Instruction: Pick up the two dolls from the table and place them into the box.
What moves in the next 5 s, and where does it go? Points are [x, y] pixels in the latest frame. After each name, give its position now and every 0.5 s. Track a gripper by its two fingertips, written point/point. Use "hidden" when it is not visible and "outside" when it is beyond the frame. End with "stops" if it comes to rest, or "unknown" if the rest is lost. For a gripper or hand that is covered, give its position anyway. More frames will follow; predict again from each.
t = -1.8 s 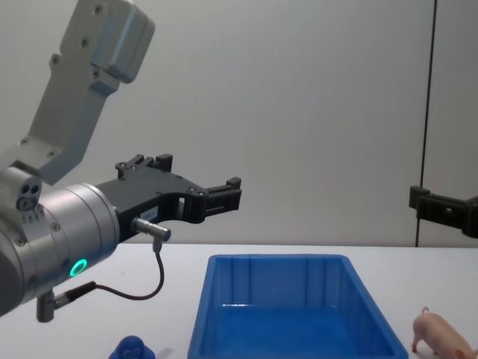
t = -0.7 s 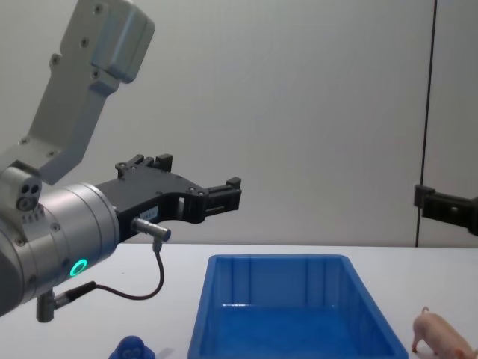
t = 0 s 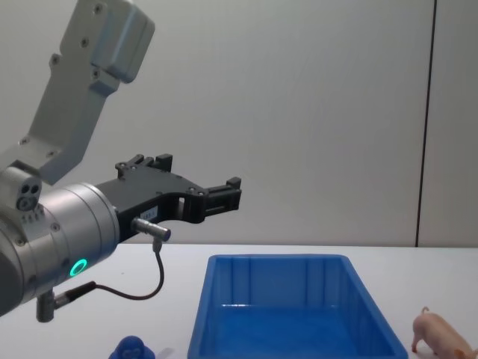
brown toy animal: hidden hidden hidden hidden hidden hidden hidden [433, 214] [375, 222] [323, 303] [314, 353]
robot's right gripper: outside outside outside outside outside outside outside [454, 207]/[476, 203] [357, 192]/[376, 188] [278, 217]/[312, 211] [278, 230]/[328, 218]

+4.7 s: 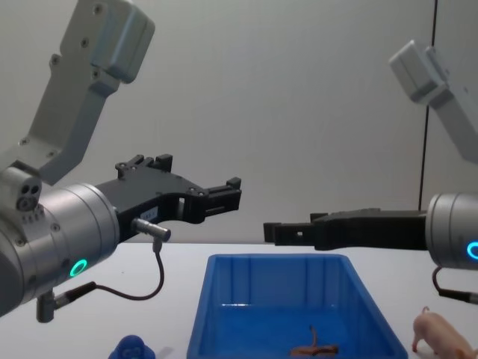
pink toy pig: [444, 338] [444, 338] [444, 338] [444, 338] [444, 338] [444, 338] [433, 315] [419, 286] [406, 256] [342, 304] [328, 330]
robot's right gripper: [266, 223]/[309, 214] [300, 239]/[351, 226] [363, 264]/[417, 248] [402, 284]/[458, 269] [421, 316]/[477, 303] [414, 340]/[468, 328] [422, 349]/[454, 343] [430, 328]/[451, 323] [408, 266]/[428, 259] [341, 254]/[363, 247] [306, 257]/[350, 241]

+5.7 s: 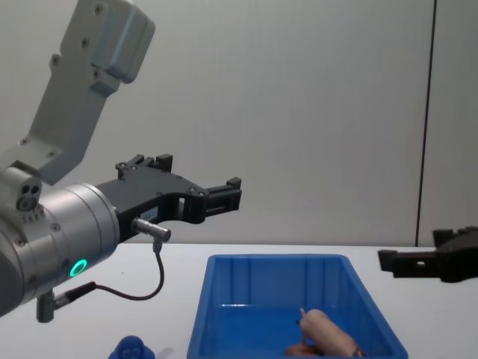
blue toy gorilla: [132, 355] [132, 355] [132, 355] [132, 355] [132, 355] [132, 355] [132, 355] [132, 355] [154, 304] [176, 254] [198, 204]
robot's left gripper: [172, 171]/[234, 198] [156, 188]/[216, 220] [104, 222]/[162, 255] [98, 260]/[152, 290] [89, 284]/[143, 311] [85, 307]/[138, 335] [98, 326]/[149, 357] [111, 339]/outside [122, 345]/outside [139, 279]/[152, 288] [196, 199]/[207, 205]
robot's right gripper: [379, 255]/[430, 235] [403, 259]/[454, 239] [410, 260]/[462, 240] stops

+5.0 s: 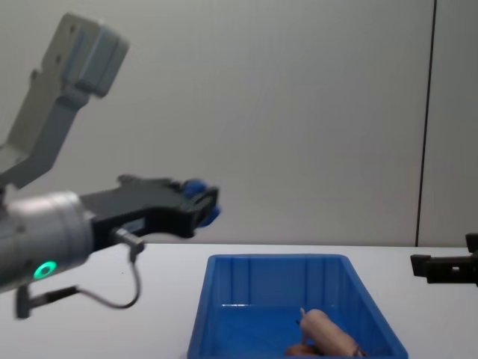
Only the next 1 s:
blue toy gorilla: [198, 204] [220, 281] [238, 343]
robot's left gripper: [196, 199]/[207, 205] [260, 181]/[287, 195] [258, 191]/[312, 218]

